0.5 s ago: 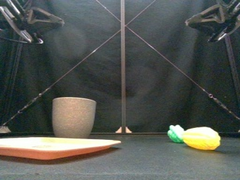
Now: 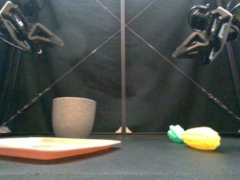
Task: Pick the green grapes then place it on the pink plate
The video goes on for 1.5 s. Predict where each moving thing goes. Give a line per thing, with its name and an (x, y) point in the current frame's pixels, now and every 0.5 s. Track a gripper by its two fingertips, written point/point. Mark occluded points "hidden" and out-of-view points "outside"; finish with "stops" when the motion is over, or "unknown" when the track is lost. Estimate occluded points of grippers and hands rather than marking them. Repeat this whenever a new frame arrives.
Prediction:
left gripper: (63, 44)/(63, 45) (64, 47)/(63, 48) (65, 53)/(64, 54) (65, 54)/(64, 55)
right gripper: (173, 55)/(174, 57) (170, 71)/(178, 89) (172, 106)/(186, 120) (170, 119)/(185, 131)

